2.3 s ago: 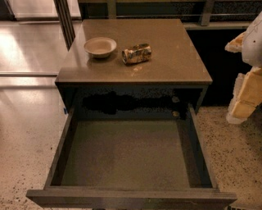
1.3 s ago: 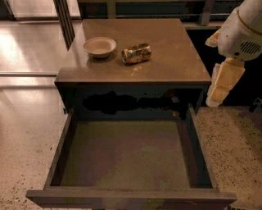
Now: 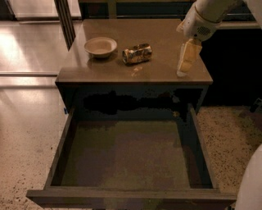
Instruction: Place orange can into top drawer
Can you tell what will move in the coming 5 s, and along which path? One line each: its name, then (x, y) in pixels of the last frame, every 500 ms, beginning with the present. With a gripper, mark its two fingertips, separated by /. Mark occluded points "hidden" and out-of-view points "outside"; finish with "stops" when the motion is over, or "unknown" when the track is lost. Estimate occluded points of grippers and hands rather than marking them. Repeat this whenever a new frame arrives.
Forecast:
robot gripper: (181, 75)/(177, 30) (169, 67)/(163, 23) (158, 59)/(149, 16) (139, 63)/(124, 22) (134, 66)/(117, 27) (136, 72)/(122, 35) (137, 74)/(124, 39) (135, 72)/(124, 47) (132, 70)/(126, 53) stops

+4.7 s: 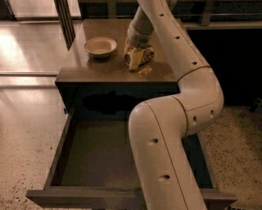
orange can: (139, 56) (139, 52) (138, 47) (137, 44) (141, 42) (146, 43) (151, 54) (142, 81) (135, 105) (136, 113) (137, 126)
robot gripper: (133, 69)/(126, 53) (132, 65)/(125, 49) (129, 60)/(123, 43) (128, 57)/(121, 40) (132, 55)/(124, 37) (135, 58)/(126, 39) (136, 71)/(126, 50) (127, 98)/(119, 76) (121, 122)/(114, 100) (121, 129)/(116, 108) (121, 141)/(117, 121)

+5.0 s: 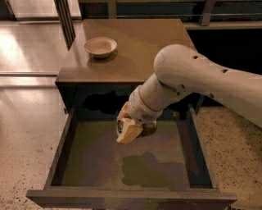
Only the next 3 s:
orange can: (137, 126) (136, 131) (132, 140) (127, 152) (125, 156) (125, 158) (124, 159)
robot gripper: (121, 141)/(117, 121) (120, 146)/(117, 126) (117, 154)/(114, 136) (112, 165)/(110, 148) (110, 169)/(109, 153) (110, 170)/(109, 154) (109, 172)/(108, 155)

